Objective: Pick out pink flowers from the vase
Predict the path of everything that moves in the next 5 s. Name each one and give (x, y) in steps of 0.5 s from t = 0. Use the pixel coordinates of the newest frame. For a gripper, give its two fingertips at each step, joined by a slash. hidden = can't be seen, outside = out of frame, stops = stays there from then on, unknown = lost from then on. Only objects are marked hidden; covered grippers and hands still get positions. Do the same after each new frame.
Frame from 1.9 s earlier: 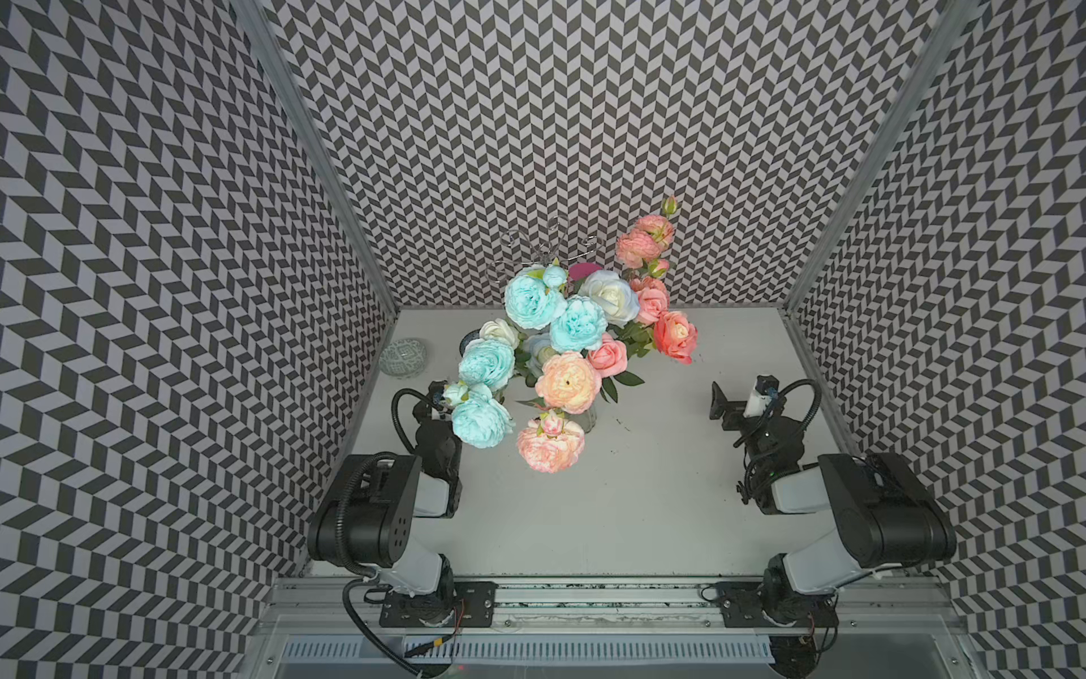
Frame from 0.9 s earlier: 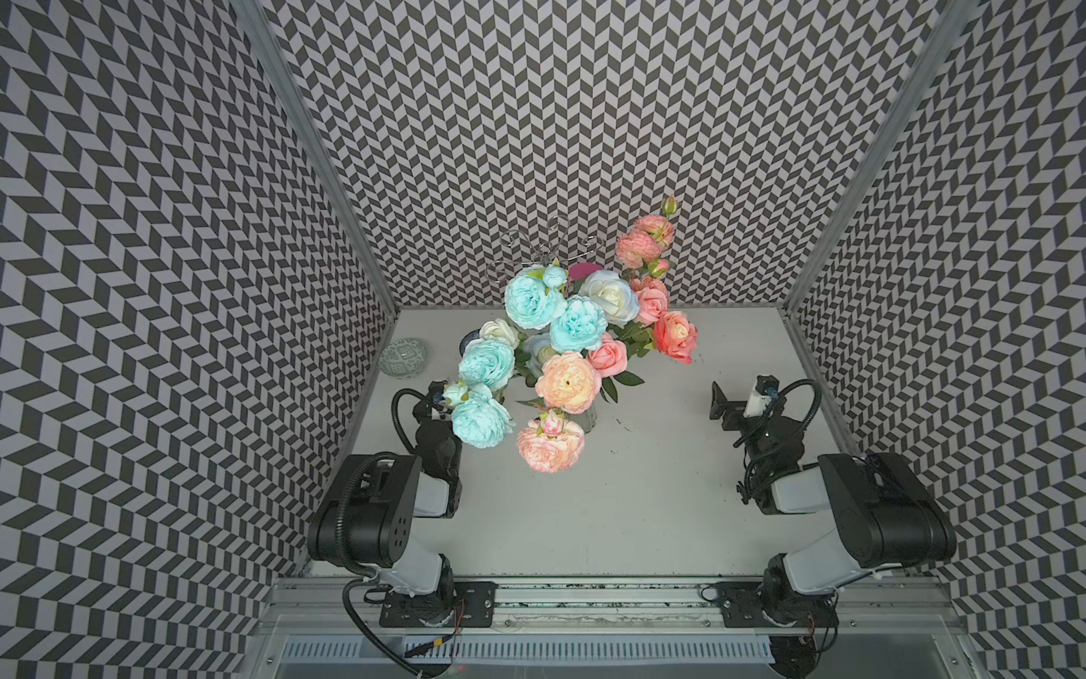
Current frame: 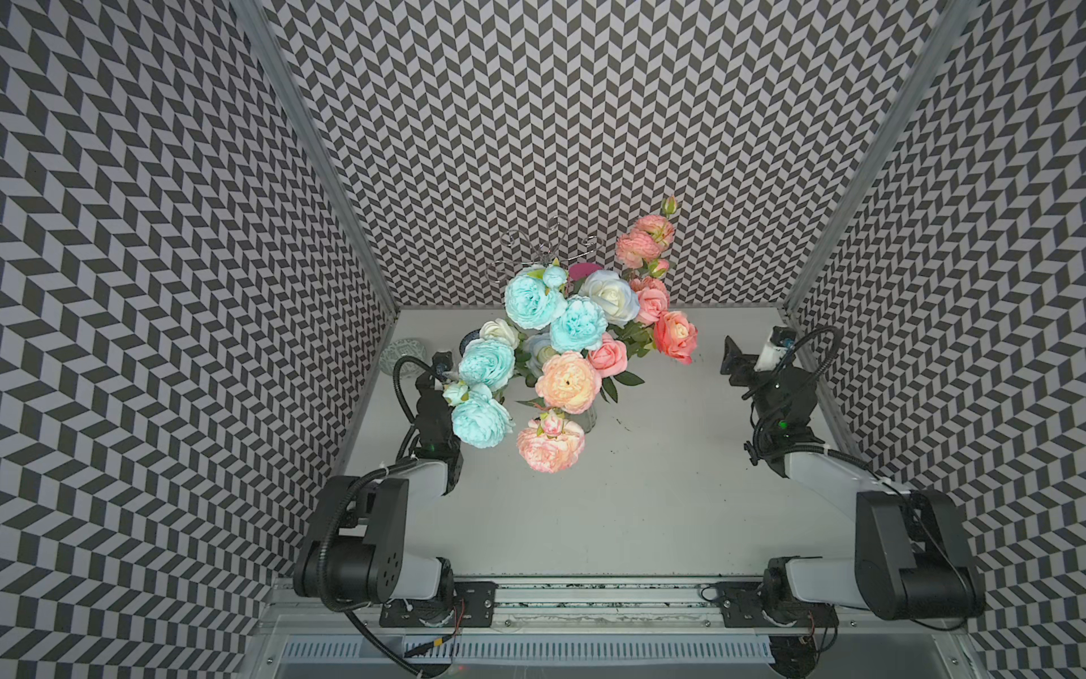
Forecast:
peach-pink peony stem: (560, 409) (560, 409) (560, 409) (560, 409) (560, 409) (560, 407) (559, 406) (558, 407) (558, 409) (550, 405) (540, 399)
robot's left gripper: (437, 364)/(481, 362) (469, 381)/(506, 368) (521, 383)/(555, 384) (542, 421)/(577, 440) (543, 387)/(583, 408) (548, 369)/(589, 387) (556, 368)/(596, 384) (557, 365)/(597, 379) stops
robot's right gripper: (729, 338)/(765, 340) (680, 365)/(707, 369) (654, 386)/(678, 386) (648, 385)/(673, 385) (636, 388)/(658, 387) (634, 392)/(657, 390) (633, 395)/(656, 392) (630, 397)/(648, 390) (618, 406)/(626, 397) (607, 395)/(615, 386) (611, 378)/(619, 371)

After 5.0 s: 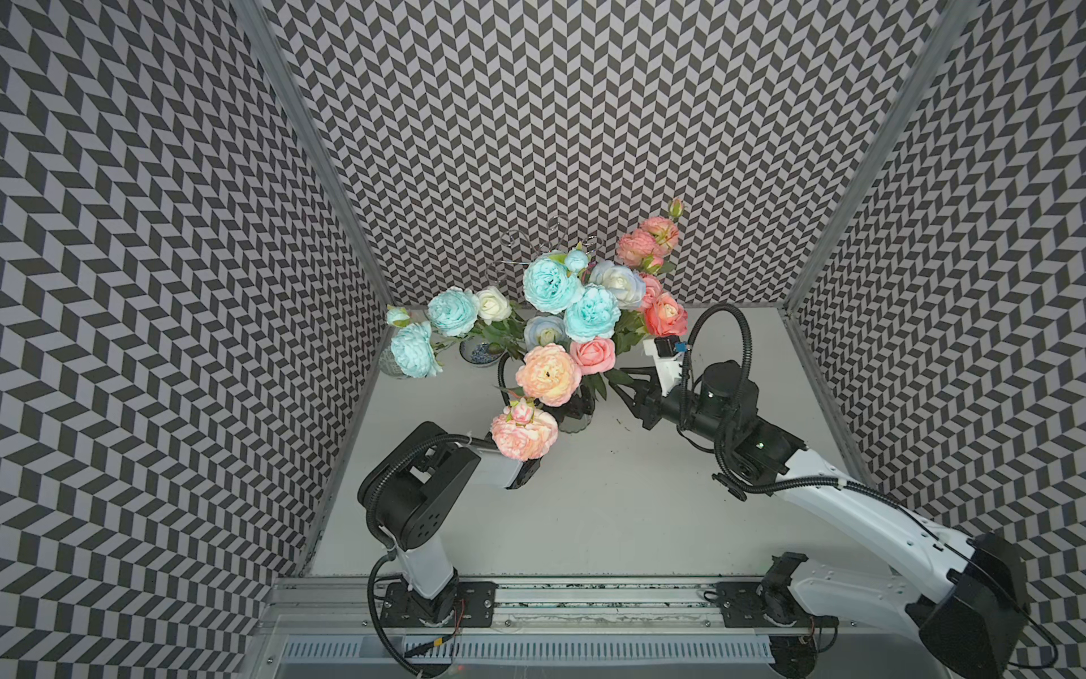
pink rose: (594, 363) (579, 355) (582, 355) (587, 356) (588, 352) (590, 348) (599, 342) (631, 347) (660, 346) (680, 334) (736, 317)
peach-pink peony stem: (540, 399) (521, 386) (524, 387) (532, 389) (537, 393) (541, 396) (544, 399) (546, 401) (554, 403) stops
robot's right gripper: (611, 378)/(619, 371) (644, 393)/(660, 384) (606, 409)/(619, 395) (595, 382)/(608, 372) (579, 373)/(589, 365) (573, 367)/(578, 363) (587, 358)/(588, 358) (609, 367)/(609, 367) (631, 374)/(631, 373) (645, 364)/(645, 364) (693, 339)/(693, 339)

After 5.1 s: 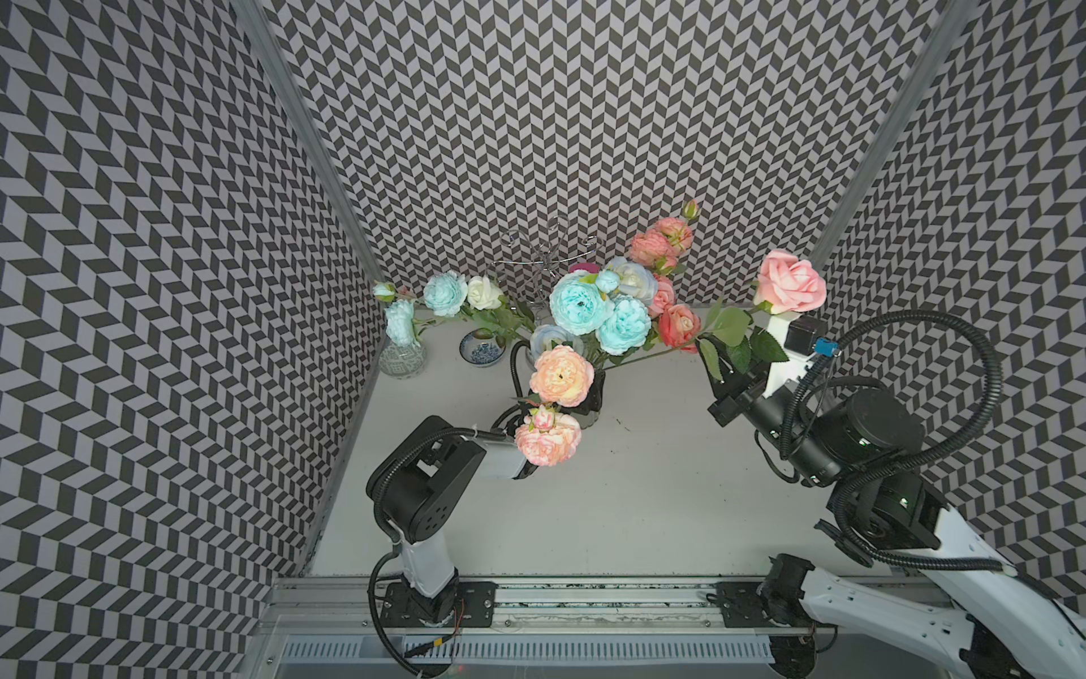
pink rose: (755, 312) (794, 306) (804, 299) (750, 323) (695, 354) (671, 374) stops
robot's right gripper: (698, 339)/(699, 338) (725, 333)/(726, 332) (741, 333)/(741, 333) (733, 349)/(733, 349) (689, 367)/(689, 367) (668, 373)/(676, 377) (674, 371)/(686, 377) (641, 399)/(655, 394) (626, 410)/(639, 400) (594, 388)/(607, 375) (578, 382)/(589, 370)

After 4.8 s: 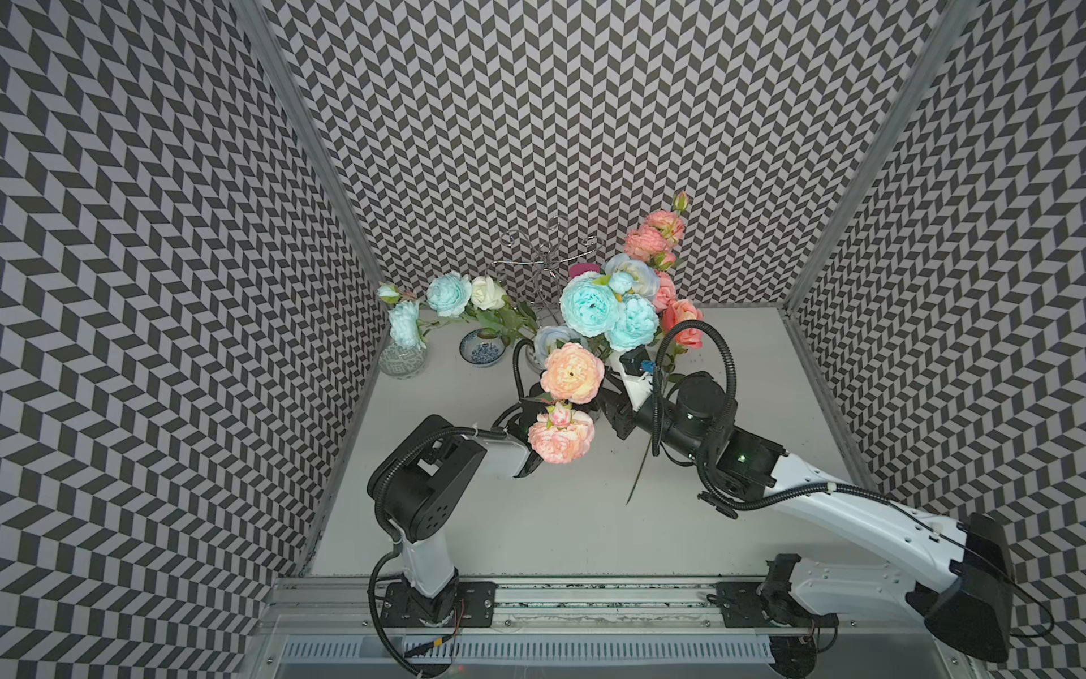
peach-pink peony stem: (567, 402) (563, 387) (582, 375) (595, 395) (600, 389) (603, 373) (663, 343) (723, 292) (781, 242) (856, 214) (827, 239)
robot's right gripper: (584, 383)/(597, 370) (577, 377)/(582, 371) (588, 366)/(589, 365) (599, 375)/(599, 375) (599, 373)/(599, 373) (601, 358)/(602, 358) (620, 338)/(620, 338) (650, 309)/(650, 308) (697, 282)/(697, 282) (723, 282)/(723, 282) (746, 297)/(746, 297)

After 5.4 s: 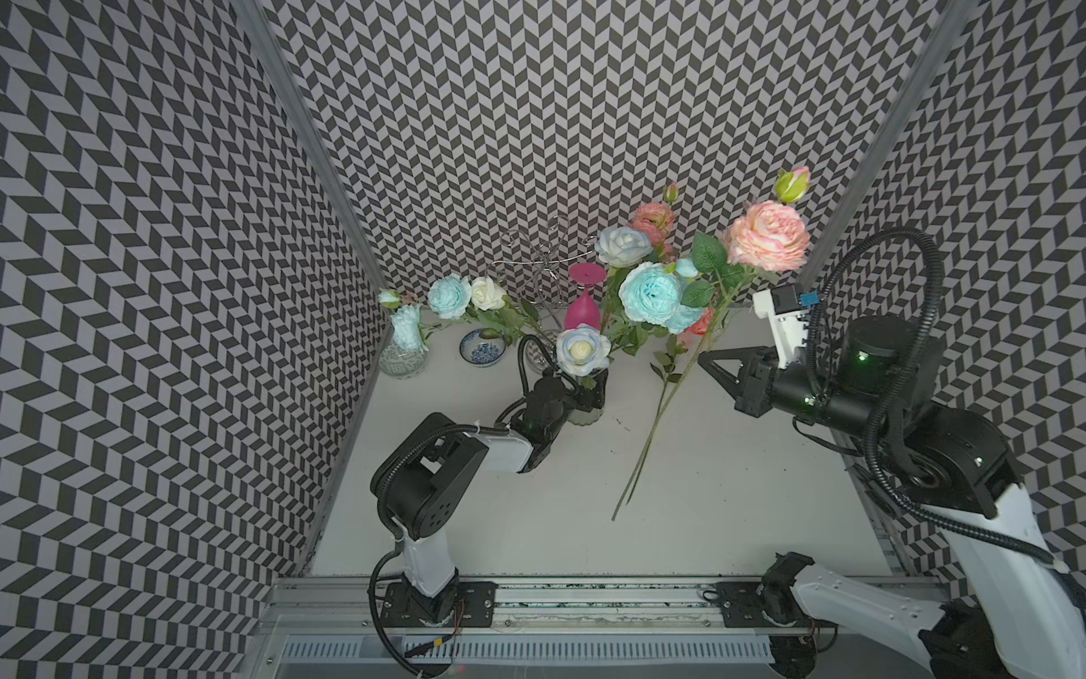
peach-pink peony stem: (742, 278) (755, 283) (745, 302) (729, 330) (700, 365) (697, 372) stops
robot's right gripper: (702, 357)/(702, 357) (733, 343)/(733, 343) (728, 364)/(728, 364) (720, 366)/(720, 367) (698, 377)/(707, 383) (692, 355)/(704, 359) (686, 366)/(697, 362) (675, 343)/(686, 337) (663, 331)/(671, 326) (660, 321)/(665, 319) (672, 316)/(672, 315)

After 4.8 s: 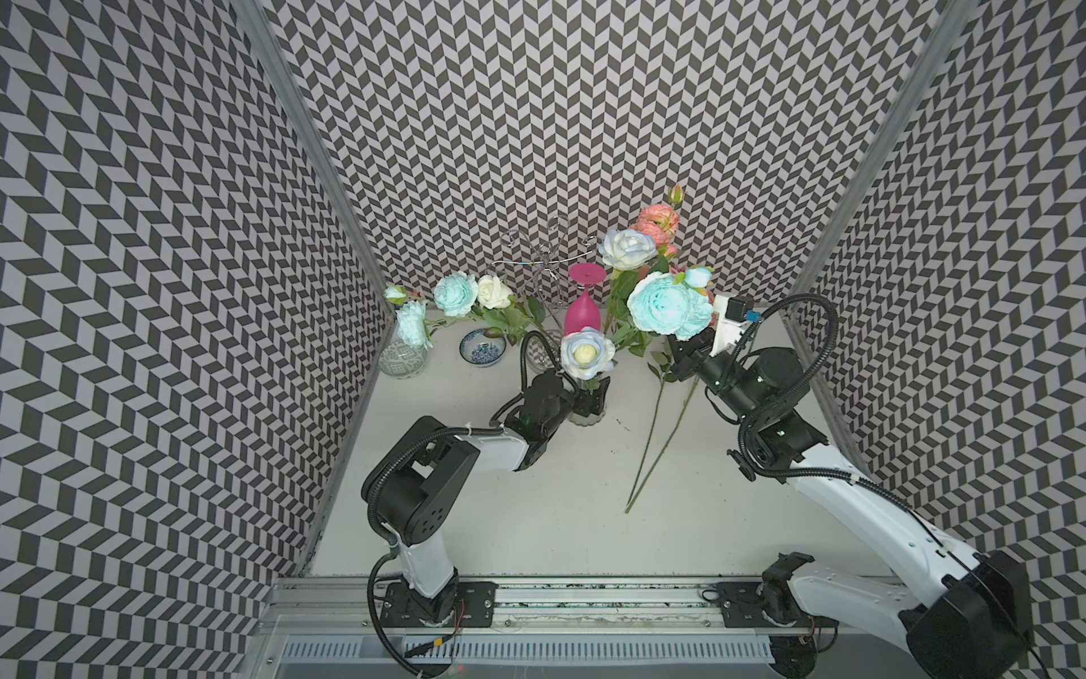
coral-pink rose: (694, 323) (716, 314) (781, 299) (856, 290) (845, 294) (760, 319) (726, 351) (711, 382) (704, 390) stops
robot's right gripper: (665, 317)/(665, 316) (694, 314)/(694, 314) (753, 298)/(753, 298) (827, 288)/(828, 288) (829, 286)/(829, 286) (767, 314)/(767, 314) (740, 331)/(740, 331) (716, 365)/(717, 366) (697, 347)/(709, 352) (673, 356)/(681, 359) (677, 335)/(683, 334)

